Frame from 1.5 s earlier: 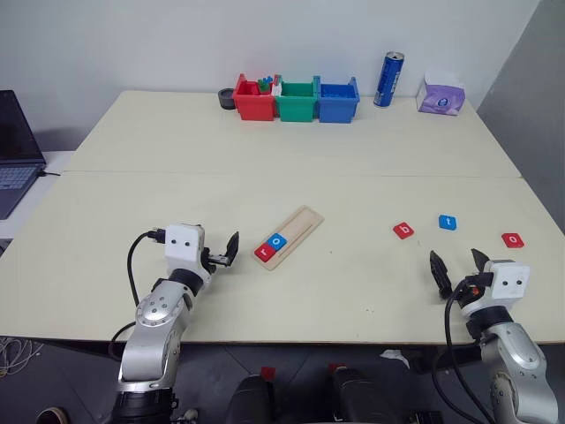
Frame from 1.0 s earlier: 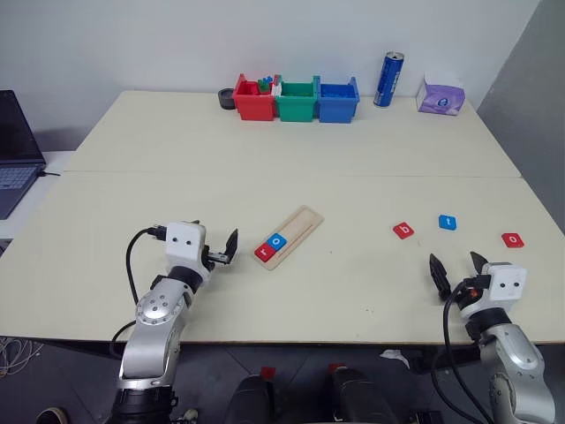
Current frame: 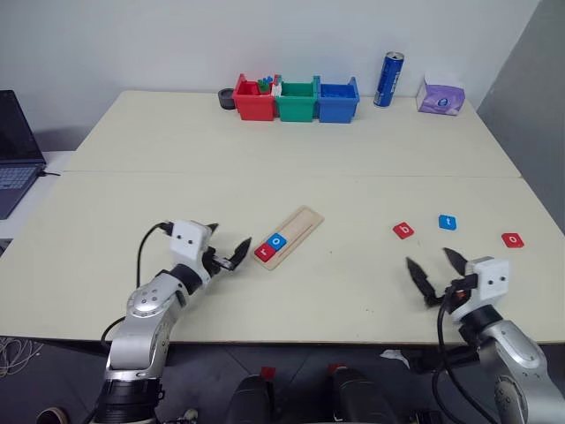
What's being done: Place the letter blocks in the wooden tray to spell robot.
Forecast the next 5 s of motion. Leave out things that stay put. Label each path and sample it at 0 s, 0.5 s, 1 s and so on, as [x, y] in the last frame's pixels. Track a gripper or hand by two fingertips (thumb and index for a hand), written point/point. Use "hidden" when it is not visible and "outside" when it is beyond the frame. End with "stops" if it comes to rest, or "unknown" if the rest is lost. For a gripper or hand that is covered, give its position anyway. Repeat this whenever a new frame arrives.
left gripper: [252, 237]/[219, 223] [267, 247]/[236, 231] [283, 257]/[253, 239] [288, 259]/[261, 241] [285, 256]/[261, 241] [281, 254]/[262, 241] [280, 254]/[255, 238] [278, 254]/[250, 239] [284, 256]/[257, 239] [288, 263]/[261, 245] [286, 261]/[263, 245]
right gripper: [406, 257]/[443, 247] [383, 278]/[413, 257] [360, 298]/[382, 266] [348, 306]/[368, 269] [345, 305]/[364, 268] [342, 304]/[361, 266] [340, 303]/[359, 266] [339, 307]/[357, 268] [339, 309]/[357, 269] [339, 311]/[356, 271] [337, 315]/[355, 274]

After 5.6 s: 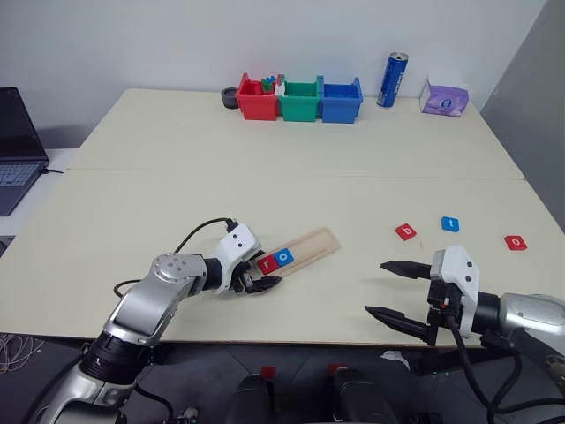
wooden tray: [297, 254] [330, 281] [353, 286] [360, 283] [356, 283] stops
red letter r block: [267, 264] [295, 277] [317, 279] [325, 276] [321, 274] stops
blue letter o block: [283, 257] [313, 277] [335, 281] [343, 277] [338, 276] stops
red letter b block: [406, 231] [409, 232] [411, 233] [411, 233] [406, 231] [406, 231] [406, 231] [417, 249] [432, 270] [439, 285] [437, 286]
left gripper: [282, 278]/[265, 252] [303, 298]/[299, 265] [322, 300]/[321, 267] [332, 297]/[329, 262] [322, 294]/[320, 259] [306, 289]/[302, 252] [291, 284]/[287, 246] [286, 288]/[284, 250] [282, 292]/[280, 253] [286, 296]/[284, 255] [290, 299]/[288, 258]
right gripper: [365, 307]/[380, 265] [395, 331]/[409, 288] [404, 329]/[419, 285] [410, 329]/[425, 287] [406, 318]/[422, 276] [398, 277]/[422, 248] [388, 231]/[422, 218] [401, 250]/[430, 239] [421, 272]/[442, 264] [419, 296]/[442, 284] [402, 314]/[428, 290]

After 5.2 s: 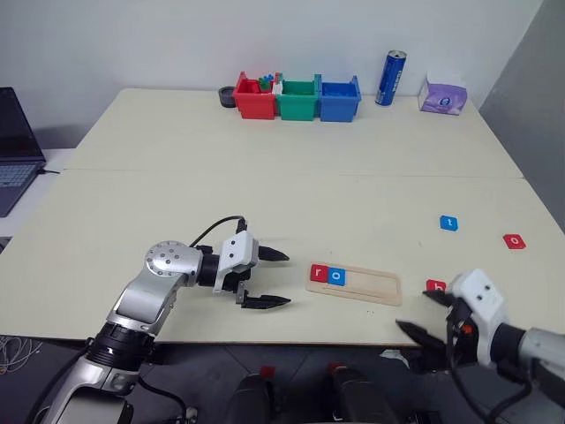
red letter b block: [436, 287] [435, 287] [436, 288] [435, 287] [386, 281] [362, 279] [356, 281] stops
right gripper: [395, 321]/[422, 292] [407, 319]/[425, 286] [427, 308]/[435, 271] [431, 299]/[435, 276] [381, 291]/[386, 272] [358, 288]/[362, 269] [352, 293]/[356, 265] [353, 294]/[360, 272] [348, 297]/[356, 287] [346, 292]/[353, 288] [359, 303]/[366, 299]

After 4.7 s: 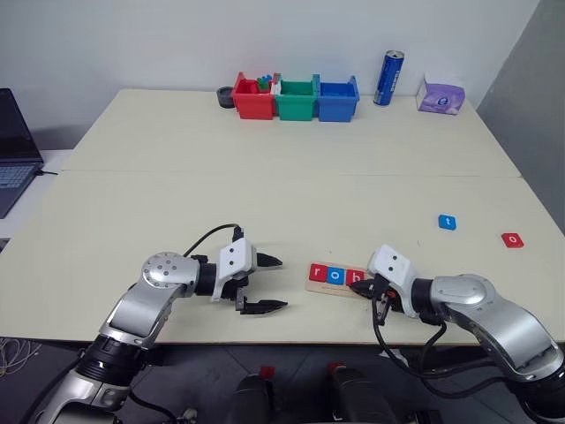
red letter o block: [512, 240] [514, 241] [511, 239] [511, 239] [513, 240] hidden [512, 238] [513, 238] [509, 240] [492, 246] [463, 268]
left gripper: [289, 303]/[283, 263] [289, 304]/[284, 264] [290, 305]/[285, 264] [292, 303]/[288, 261] [292, 302]/[288, 261] [305, 293]/[298, 254] [331, 292]/[322, 249] [341, 297]/[333, 253] [341, 297]/[333, 253] [335, 297]/[327, 254] [328, 298]/[320, 255]
right gripper: [348, 286]/[355, 283] [367, 313]/[374, 309] [381, 307]/[388, 303] [380, 302]/[388, 299] [393, 259]/[402, 246] [458, 210]/[503, 200] [494, 211]/[538, 204] [493, 219]/[535, 212] [487, 236]/[524, 228] [477, 247]/[504, 239] [454, 272]/[471, 264]
hand on the left: outside outside outside outside outside outside outside [20, 307]/[53, 358] [38, 321]/[63, 369] outside outside

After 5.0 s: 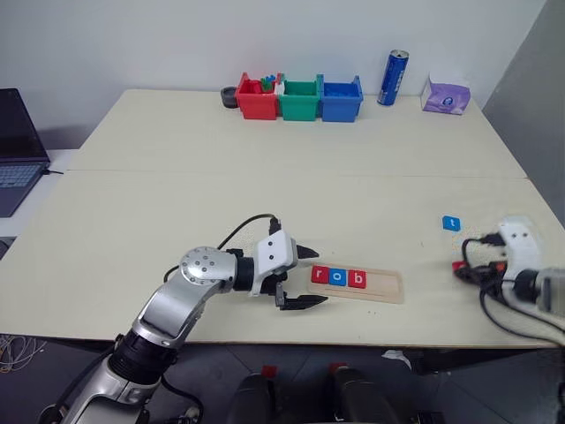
red letter o block: [463, 268] [433, 281] [432, 282] [431, 281] [432, 282] [437, 284] [434, 287] [432, 288] [409, 285] [372, 283] [375, 281]
left gripper: [328, 298]/[320, 255] [328, 295]/[320, 253] [326, 297]/[318, 254] [310, 285]/[299, 246] [308, 283]/[296, 244] [307, 285]/[295, 247] [306, 285]/[295, 247] [306, 286]/[295, 247] [302, 287]/[291, 249] [298, 288]/[285, 251] [298, 288]/[285, 252]
right gripper: [454, 272]/[471, 264] [425, 286]/[442, 280] [421, 269]/[458, 272] [417, 296]/[440, 271] [415, 296]/[426, 266] [421, 293]/[424, 275] [417, 296]/[427, 265] [421, 302]/[436, 271] [402, 297]/[413, 274] [368, 293]/[373, 274] [372, 291]/[377, 272]

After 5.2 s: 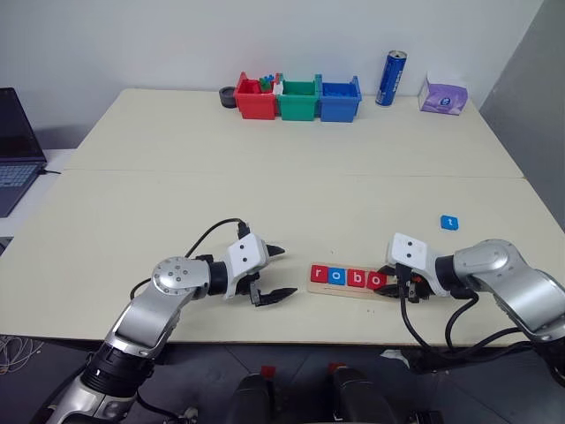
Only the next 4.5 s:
blue letter t block: [449, 223] [449, 223] [449, 223] [448, 222] [448, 222] [448, 222] [448, 222] [444, 228] [440, 235] [433, 252]
left gripper: [298, 288]/[285, 252] [297, 290]/[284, 253] [296, 292]/[282, 255] [295, 291]/[281, 254] [294, 291]/[281, 254] [297, 287]/[283, 251] [301, 282]/[286, 246] [296, 289]/[282, 252] [289, 298]/[278, 259] [287, 302]/[277, 262]
right gripper: [373, 291]/[378, 271] [379, 286]/[383, 268] [385, 284]/[389, 266] [389, 279]/[392, 275] [383, 279]/[386, 275] [396, 253]/[413, 250] [422, 210]/[463, 208] [427, 221]/[460, 221] [429, 236]/[452, 233] [424, 254]/[444, 251]

